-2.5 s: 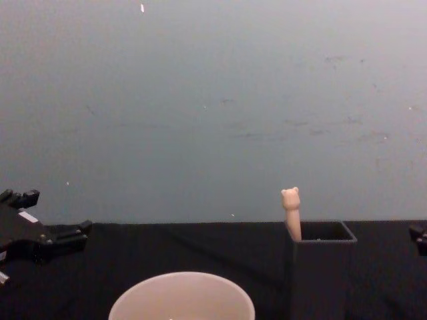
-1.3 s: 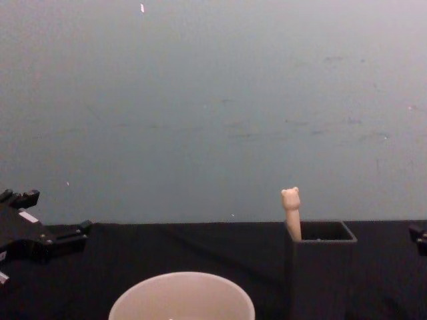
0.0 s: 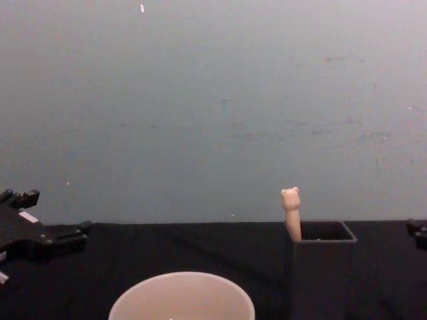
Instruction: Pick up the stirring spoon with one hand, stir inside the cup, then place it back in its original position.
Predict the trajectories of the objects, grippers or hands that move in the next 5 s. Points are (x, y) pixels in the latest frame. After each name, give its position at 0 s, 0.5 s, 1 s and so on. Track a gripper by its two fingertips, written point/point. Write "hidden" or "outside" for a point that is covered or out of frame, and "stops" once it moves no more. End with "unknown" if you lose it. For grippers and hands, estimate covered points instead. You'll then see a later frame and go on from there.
spoon with pink bear handle: (298, 261) (298, 261) (298, 261) (298, 261) (298, 261) (298, 261) (298, 261) (298, 261) (301, 260) (306, 258) (305, 249)
robot's right gripper: (414, 225)/outside (380, 202)/(426, 181) (338, 200)/(378, 179) (307, 223)/(346, 201) (285, 215)/(323, 196) (272, 219)/(310, 198) (267, 225)/(305, 203) (268, 224)/(304, 204) (277, 219)/(296, 208) (285, 215)/(292, 211) (285, 215)/(293, 211)

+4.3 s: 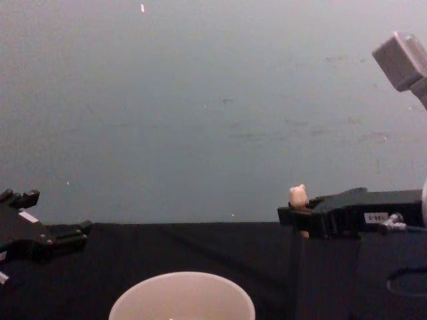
spoon with pink bear handle: (306, 258) (306, 258) (303, 235) (303, 207) (310, 157) (310, 118) (270, 134) (228, 161) (205, 205) (192, 245) (183, 274)
robot's right gripper: (284, 216)/(292, 211) (285, 215)/(292, 211) (285, 201)/(292, 198) (292, 154)/(299, 152) (306, 100)/(314, 98) (305, 63)/(313, 62) (249, 90)/(257, 87) (214, 110)/(223, 106) (192, 152)/(201, 147) (176, 199)/(185, 192) (168, 226)/(178, 218)

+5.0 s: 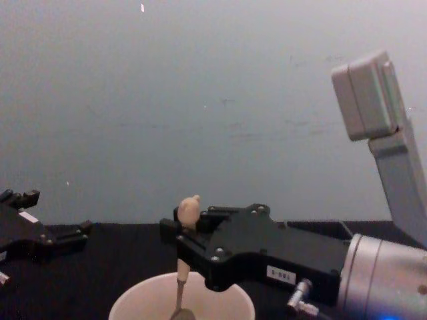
spoon with pink bear handle: (183, 274) (189, 269) (211, 269) (199, 277) (186, 286) (174, 289) (185, 278) (207, 277) (214, 288) (203, 288) (188, 278)
robot's right gripper: (168, 226)/(178, 218) (175, 223)/(184, 215) (197, 223)/(206, 215) (203, 238)/(212, 230) (181, 253)/(191, 245) (157, 236)/(167, 228) (169, 229)/(179, 222) (195, 226)/(204, 220) (206, 236)/(216, 229) (178, 251)/(188, 243) (157, 228)/(168, 221)

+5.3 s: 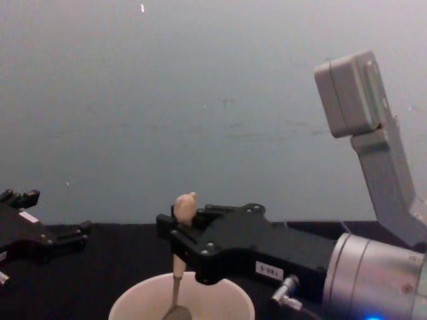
spoon with pink bear handle: (179, 271) (195, 270) (215, 277) (196, 288) (185, 289) (188, 273) (191, 257) (204, 224) (232, 164) (280, 124) (325, 138)
robot's right gripper: (166, 221)/(176, 215) (182, 222)/(192, 215) (202, 227)/(211, 220) (188, 247)/(198, 239) (159, 239)/(170, 231) (167, 223)/(177, 217) (179, 218)/(189, 211) (188, 170)/(199, 165) (224, 110)/(235, 106) (277, 75)/(288, 71) (325, 88)/(336, 84)

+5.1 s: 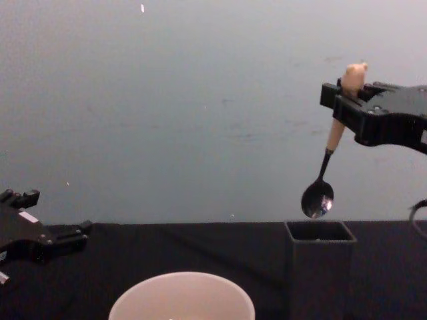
spoon with pink bear handle: (334, 141) (332, 160) (324, 199) (319, 238) (318, 253) (314, 258) (309, 261) stops
robot's right gripper: (329, 92)/(340, 89) (328, 107)/(338, 104) (316, 148)/(326, 145) (310, 189)/(320, 185) (308, 204)/(318, 200) (307, 207)/(317, 203) (295, 210)/(325, 198) (285, 215)/(336, 194) (308, 149)/(362, 137) (362, 170)/(419, 159) (358, 224)/(412, 211)

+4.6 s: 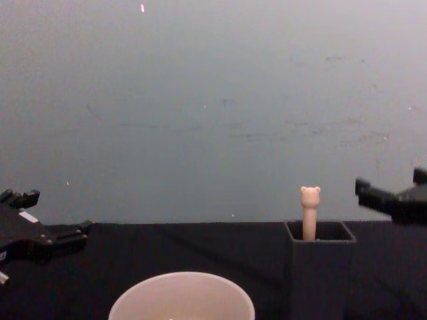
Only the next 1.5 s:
robot's right gripper: (362, 190)/(418, 178) (358, 224)/(412, 210) stops

